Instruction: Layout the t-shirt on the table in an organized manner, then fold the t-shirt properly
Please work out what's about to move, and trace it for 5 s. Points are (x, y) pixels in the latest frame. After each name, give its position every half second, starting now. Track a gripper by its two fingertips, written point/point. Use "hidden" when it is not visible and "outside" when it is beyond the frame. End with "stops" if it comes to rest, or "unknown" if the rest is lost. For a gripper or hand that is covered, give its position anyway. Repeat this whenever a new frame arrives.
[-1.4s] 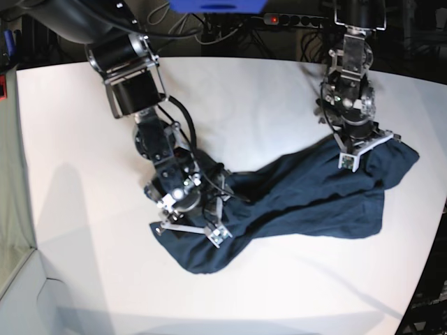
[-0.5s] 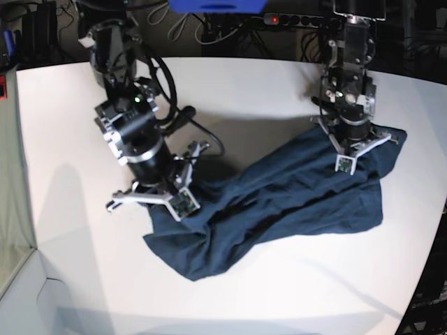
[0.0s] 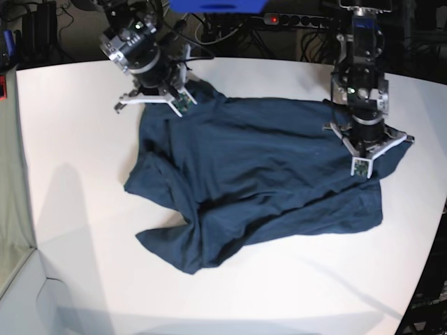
dark blue t-shirt: (251, 174) (252, 171) (253, 168) (253, 166) (252, 164) (251, 163) (243, 171) (237, 173) (235, 173) (235, 173) (218, 164)
robot's left gripper: (364, 161)/(364, 161) (336, 155)/(336, 155) (341, 151)/(341, 151) (340, 150)/(340, 150) (341, 150)/(340, 150) (341, 149)/(340, 149) (350, 144)/(350, 144) (341, 153)/(341, 153) (334, 123)/(334, 123) (379, 135)/(378, 135) (378, 127)/(377, 127)
robot's right gripper: (176, 105)/(174, 106) (158, 76)/(135, 93) (160, 130)/(135, 145) (160, 143)/(137, 158) (148, 173)/(146, 174) (134, 237)/(132, 238) (100, 251)/(98, 251) (99, 219)/(79, 225) (140, 158)/(113, 167) (169, 120)/(167, 120) (128, 93)/(126, 94)

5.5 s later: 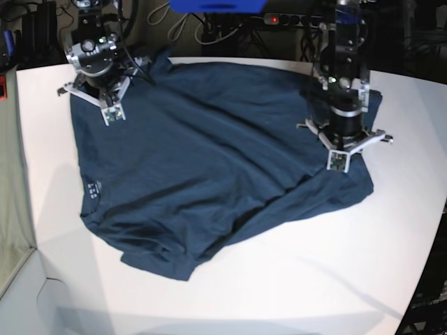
dark blue t-shirt: (208, 155) (208, 157) (208, 160) (208, 160) (208, 160) (208, 160) (208, 160) (209, 163) (213, 172) (215, 176) (217, 178)
robot's left gripper: (341, 164)/(341, 164) (341, 171)/(340, 171) (353, 236)/(353, 236) (372, 236)/(359, 233) (365, 217)/(341, 204) (336, 196)/(323, 173) (342, 205)/(331, 185) (331, 206)/(331, 205) (345, 270)/(344, 269) (356, 286)/(338, 269) (386, 279)/(361, 265)
robot's right gripper: (114, 97)/(112, 97) (113, 98)/(111, 99) (111, 103)/(108, 104) (111, 107)/(109, 108) (111, 107)/(109, 108) (111, 109)/(108, 110) (111, 110)/(108, 110) (110, 111)/(108, 112) (111, 115)/(108, 116) stops

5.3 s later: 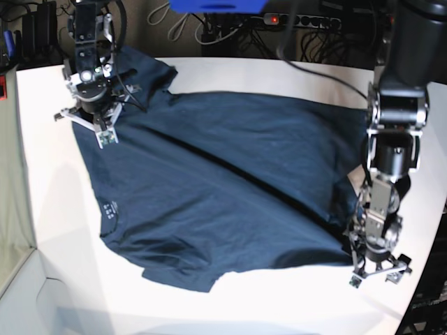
robot's left gripper: (384, 276)/(358, 260) (388, 293)/(357, 290) (393, 257)/(364, 252) (406, 189)/(372, 186) (390, 132)/(358, 131) (382, 134)/(356, 135) (361, 137)/(359, 137) (362, 136)/(360, 136) (370, 139)/(368, 139) (392, 173)/(390, 173) (390, 172)/(388, 172)
robot's right gripper: (111, 117)/(108, 117) (111, 116)/(109, 117) (111, 117)/(108, 117) (118, 115)/(97, 123) (118, 115)/(97, 123) (116, 114)/(95, 122) (124, 92)/(103, 100) (132, 90)/(112, 97) (124, 91)/(123, 91) (117, 104)/(116, 104) (131, 87)/(107, 95)

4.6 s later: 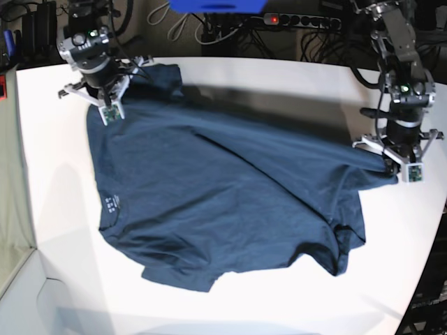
dark blue t-shirt: (222, 184) (222, 182) (222, 181) (222, 181) (224, 222) (226, 262) (211, 285) (202, 281) (203, 270) (211, 256) (220, 243)
robot's left gripper: (391, 172)/(389, 172) (390, 171)/(388, 172) (385, 168)/(383, 168) (386, 166)/(384, 167) (392, 186)/(390, 186) (415, 292)/(413, 293) outside outside outside outside (356, 323)/(337, 325)
robot's right gripper: (118, 103)/(117, 104) (132, 86)/(107, 95) (142, 73)/(118, 85) (143, 81)/(120, 92) (116, 125)/(115, 125) (67, 249)/(65, 249) outside outside outside outside (116, 324)/(93, 324)

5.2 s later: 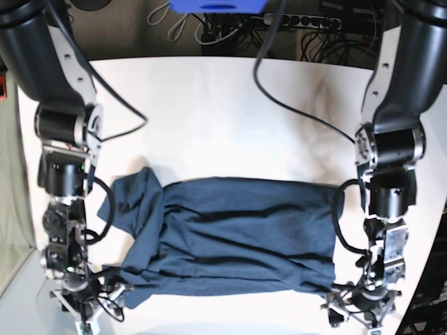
dark blue t-shirt: (223, 237) (223, 237) (223, 237) (224, 237) (233, 235) (241, 234) (246, 229) (253, 210) (257, 180) (257, 164) (257, 163)
robot's left gripper: (361, 320)/(332, 324) (358, 244)/(327, 244) (348, 199)/(319, 203) (331, 199)/(330, 199) (349, 196)/(348, 197) (351, 192)/(350, 193) (358, 191)/(357, 191) (377, 181)/(376, 181) (388, 149)/(387, 149) (385, 122)/(384, 122) (388, 111)/(377, 112)
robot's right gripper: (118, 315)/(93, 316) (102, 257)/(74, 261) (106, 223)/(79, 227) (110, 207)/(85, 210) (135, 212)/(111, 217) (141, 207)/(120, 211) (120, 172)/(119, 172) (88, 137)/(87, 138) (105, 86)/(104, 87) (103, 87)/(86, 106) (135, 116)/(111, 130)

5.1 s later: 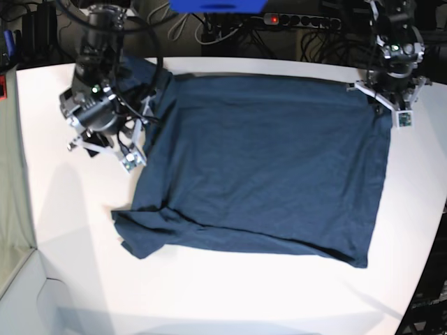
dark blue t-shirt: (257, 163) (257, 163) (257, 164) (249, 171) (240, 177) (243, 174) (251, 166) (262, 162) stops
robot's left gripper: (389, 111)/(375, 112) (389, 111)/(375, 112) (389, 113)/(376, 114) (375, 110)/(375, 110) (376, 118)/(375, 118) (385, 115)/(384, 116) (395, 112)/(394, 112) (406, 114)/(405, 114) (423, 154)/(422, 154) (428, 139)/(407, 141) (386, 150)/(364, 152)
robot's right gripper: (138, 127)/(113, 141) (157, 146)/(134, 159) (166, 142)/(153, 150) (144, 162)/(141, 164) (113, 172)/(110, 174) (127, 149)/(123, 153) (121, 147)/(118, 151) (107, 142)/(102, 146) (150, 115)/(134, 130) (146, 148)/(130, 163) (167, 195)/(151, 210)

